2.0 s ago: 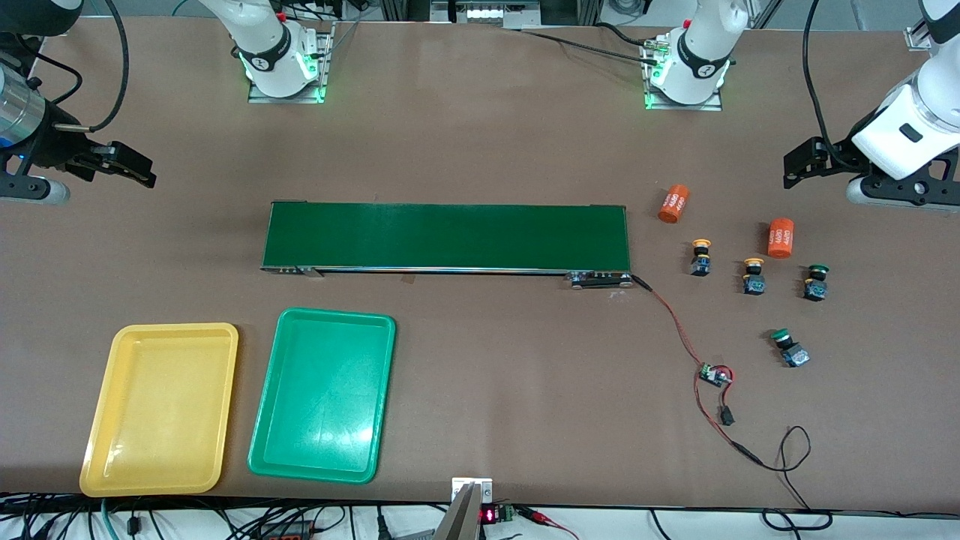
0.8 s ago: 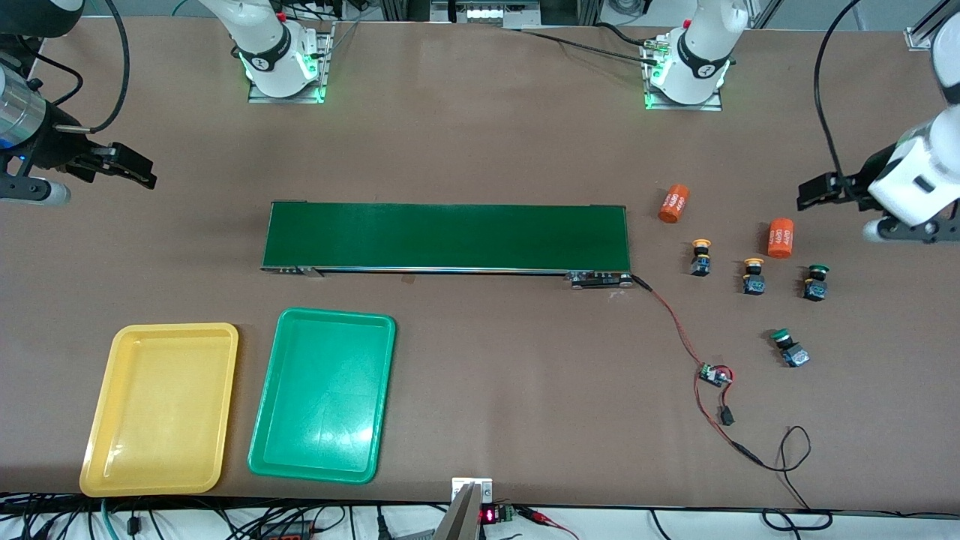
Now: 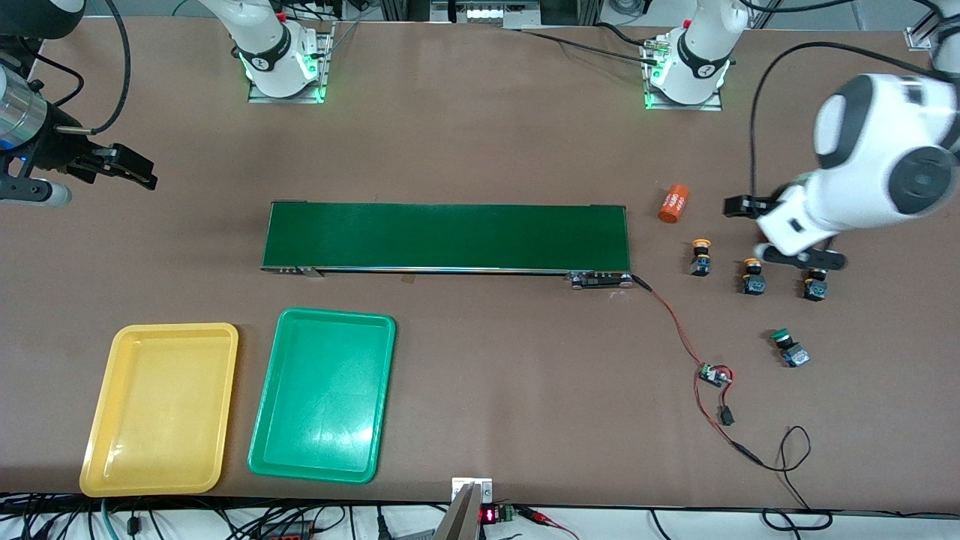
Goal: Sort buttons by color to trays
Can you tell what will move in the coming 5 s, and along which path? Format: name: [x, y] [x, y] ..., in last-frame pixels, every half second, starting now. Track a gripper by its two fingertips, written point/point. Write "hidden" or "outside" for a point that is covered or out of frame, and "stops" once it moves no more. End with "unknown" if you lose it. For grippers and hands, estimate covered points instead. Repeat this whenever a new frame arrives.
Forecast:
orange cylinder: [674, 202] hidden hidden hidden [684, 219] [700, 235] [630, 232] [588, 235] [586, 236] [580, 235] [572, 236]
robot's left gripper: [731, 213]/[779, 218] [671, 199]/[710, 208] [662, 201]/[697, 215] [662, 204]/[684, 213] [673, 213]/[691, 221] [691, 217]/[708, 233] [624, 214]/[629, 235] [591, 226]/[593, 246] [593, 218]/[596, 257] [640, 211]/[653, 253] [683, 232]/[722, 257]

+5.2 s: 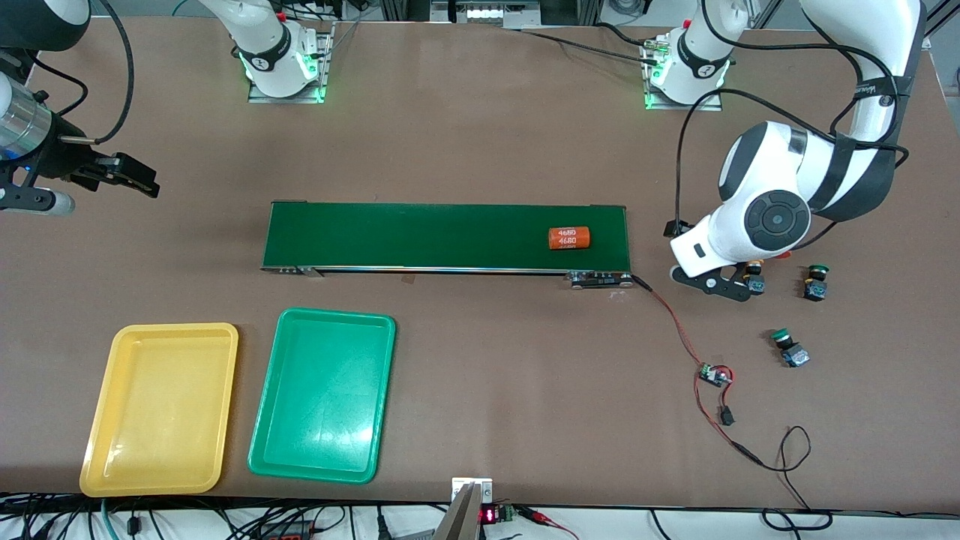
orange cylinder: [569, 237] [560, 237] [552, 237] [544, 237] [535, 237] [527, 235] [518, 235] [509, 235] [499, 235] [489, 235] [480, 235]
yellow-capped push button: hidden hidden [701, 256] [701, 256] [701, 256] [699, 253] [669, 237] hidden hidden [582, 229] [573, 229]
robot's left gripper: [677, 237]/[722, 250] [683, 243]/[729, 250] [694, 252]/[738, 256] [680, 259]/[720, 263] [681, 259]/[713, 265] [693, 262]/[706, 264] [647, 241]/[662, 245] [596, 236]/[610, 239] [587, 240]/[622, 244] [642, 257]/[689, 254] [708, 271]/[755, 268]

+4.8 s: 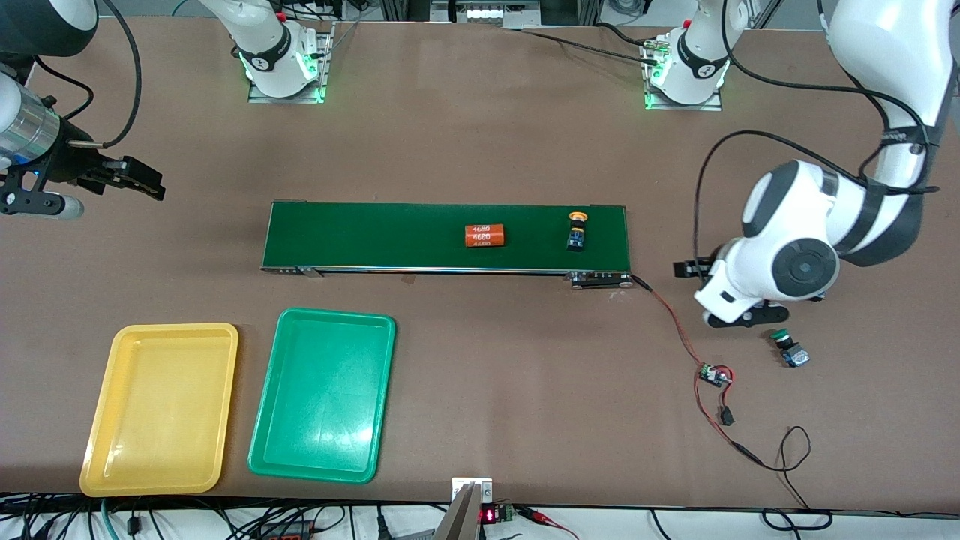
orange cylinder: [483, 235] [474, 235] [465, 234] [454, 234] [446, 234] [437, 234] [429, 234] [421, 234] [412, 234] [404, 234] [395, 234]
yellow-capped push button: [576, 229] [567, 229] [558, 229] [547, 229] [539, 229] [530, 229] [522, 229] [514, 229] [505, 229] [497, 229] [489, 229]
yellow-capped push button: hidden [753, 276] [753, 276] [751, 277] [742, 280] [701, 262] [640, 245] [593, 233] [588, 234] [581, 234] [574, 234]
robot's left gripper: [685, 266]/[732, 261] [731, 284]/[775, 285] [732, 278]/[773, 283] [738, 281]/[769, 284] [735, 286]/[752, 289] [692, 272]/[711, 277] [612, 243]/[630, 247] [586, 241]/[604, 242] [597, 255]/[638, 251] [683, 300]/[724, 286] [734, 300]/[776, 286]
robot's right gripper: [105, 190]/[160, 195] [113, 194]/[167, 200] [123, 197]/[178, 201] [132, 198]/[188, 200] [144, 199]/[199, 200] stops

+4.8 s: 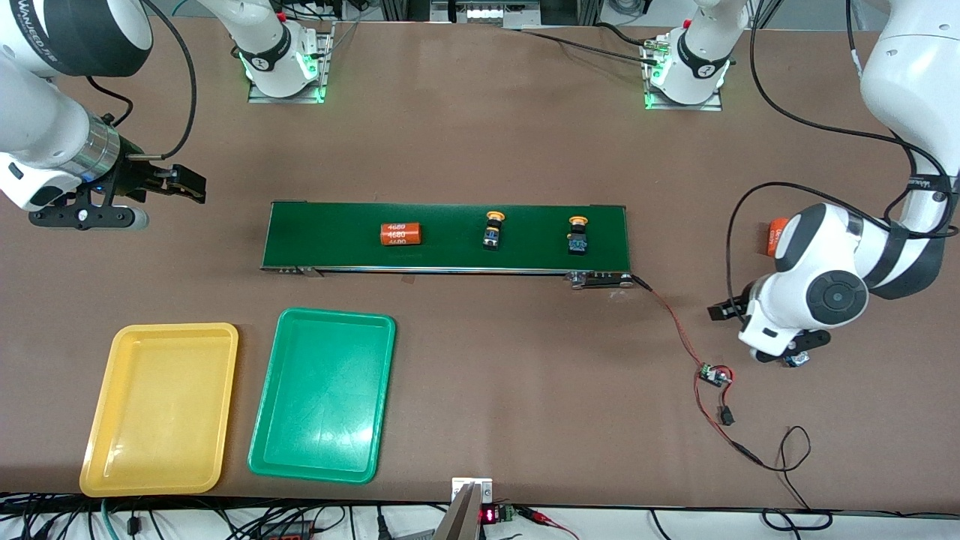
orange cylinder: [399, 234] [391, 234] [383, 233] [375, 233] [367, 233] [359, 233] [351, 233] [343, 233] [336, 233] [328, 233] [319, 234]
yellow-capped push button: [492, 229] [484, 229] [476, 229] [468, 229] [460, 229] [452, 229] [444, 229] [436, 229] [429, 228] [421, 228] [412, 228]
yellow-capped push button: [578, 234] [570, 234] [561, 234] [552, 234] [544, 234] [536, 234] [528, 234] [520, 234] [513, 234] [505, 234] [496, 233]
orange cylinder: [780, 237] [780, 237] [780, 237] [780, 237] [780, 237] [780, 237] [770, 242] [745, 255] [719, 269] [676, 270] [610, 258]
robot's left gripper: [720, 308]/[762, 294] [751, 288]/[795, 280] [759, 286]/[804, 283] [767, 271]/[809, 278] [779, 240]/[820, 252] [762, 231]/[799, 244] [764, 242]/[785, 251] [757, 247]/[776, 257] [715, 263]/[732, 278] [669, 265]/[680, 285] [603, 247]/[608, 269]
robot's right gripper: [145, 197]/[200, 198] [152, 196]/[206, 197] [166, 177]/[216, 178] [201, 178]/[250, 180] [273, 186]/[319, 187] [291, 199]/[336, 200] [306, 200]/[349, 204] [316, 202]/[359, 204] [320, 205]/[363, 208] [325, 212]/[367, 216] [325, 217]/[367, 219]

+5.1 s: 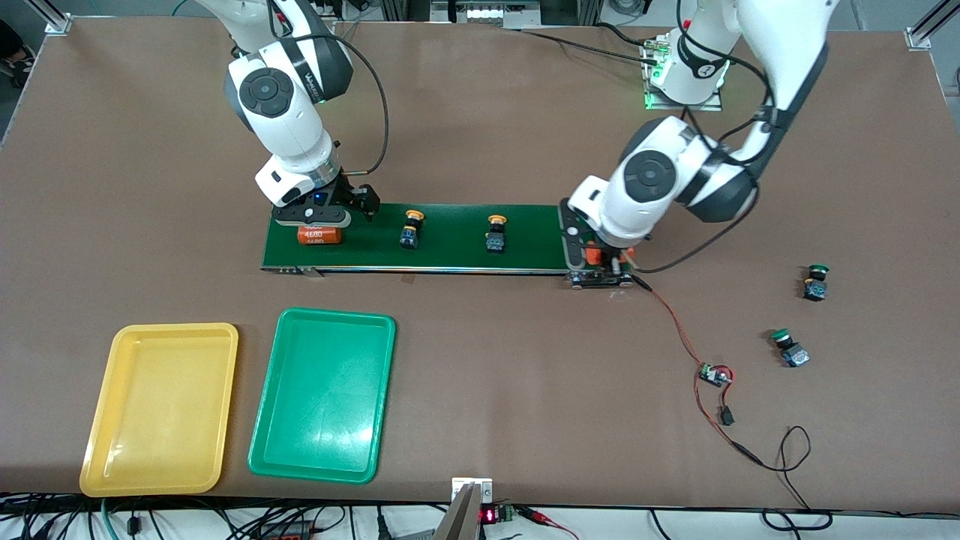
orange cylinder: [318, 234] [310, 234] [301, 234] [291, 234] [283, 234] [275, 236] [266, 240] [259, 245] hidden hidden [252, 229]
yellow-capped push button: [411, 228] [403, 228] [394, 228] [386, 229] [377, 229] [369, 229] [363, 228] [351, 232] [311, 247] [254, 269] [178, 306]
yellow-capped push button: [495, 233] [487, 233] [480, 233] [471, 233] [462, 233] [454, 233] [446, 233] [437, 233] [429, 233] [420, 233] [412, 232]
orange cylinder: [603, 256] [588, 248] [574, 240] [563, 238] [555, 237] [547, 236] [538, 235] [529, 234] [521, 234] [513, 234] [505, 234]
robot's left gripper: [598, 245]/[602, 266] [567, 228]/[568, 249] [569, 225]/[569, 251] [578, 221]/[582, 260] [621, 245]/[645, 281] [679, 267]/[718, 293] [722, 278]/[767, 288] [741, 303]/[783, 299] [754, 326]/[793, 313] [766, 331]/[800, 313] [757, 331]/[792, 313]
robot's right gripper: [325, 217]/[367, 219] [328, 221]/[370, 223] [335, 228]/[376, 228] [337, 230]/[378, 231] [342, 234]/[382, 235] [339, 238]/[379, 238] [338, 244]/[375, 242] [347, 247]/[362, 246] [322, 262]/[338, 261] [245, 292]/[262, 291] [157, 329]/[175, 327]

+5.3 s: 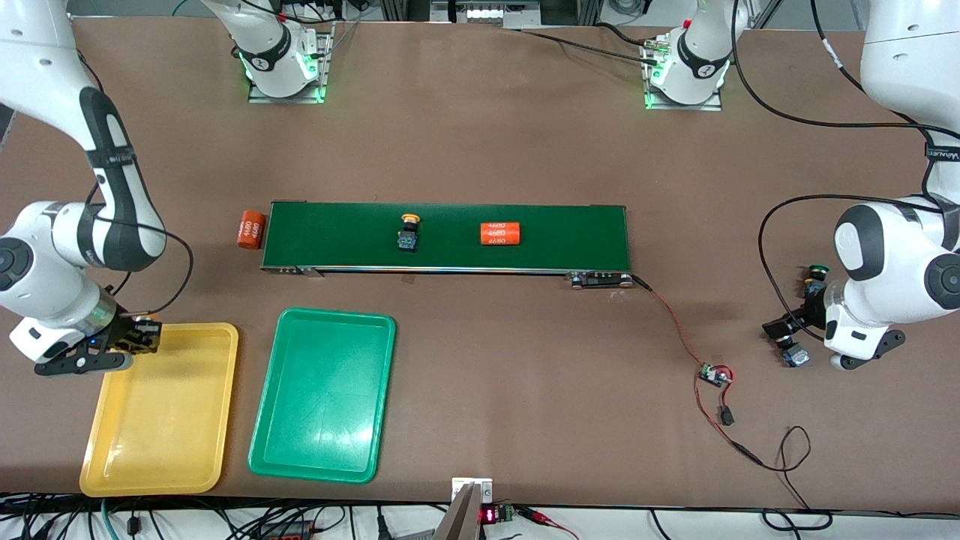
yellow-capped push button: [142, 332] [143, 359] [156, 363] stops
yellow-capped push button: [408, 231] [399, 231] [390, 231] [381, 231] [373, 231] [363, 231] [353, 231] [344, 232] [335, 233] [327, 231] [321, 229]
orange cylinder: [499, 234] [490, 234] [481, 233] [472, 233] [463, 233] [454, 233] [443, 233] [434, 233] [425, 233] [416, 233] [410, 233]
green-capped push button: [789, 348] [789, 348] [789, 348] [789, 348] [778, 353] [684, 316] [586, 261] [546, 233] [540, 231] [533, 231] [526, 231]
robot's left gripper: [766, 329]/[802, 311] [764, 342]/[799, 325] [783, 358]/[818, 344] [776, 354]/[802, 343] [768, 358]/[784, 352] [678, 318]/[696, 316] [580, 262]/[597, 263] [540, 234]/[558, 235] [544, 241]/[584, 243] [623, 259]/[666, 263] [722, 274]/[765, 284]
robot's right gripper: [134, 352]/[152, 350] [134, 379]/[151, 377] [141, 382]/[165, 379] [128, 385]/[175, 379] [137, 335]/[186, 331] [183, 263]/[230, 263] [255, 229]/[300, 229] [286, 222]/[329, 222] [293, 225]/[334, 225] [301, 230]/[341, 229] [306, 235]/[342, 234]

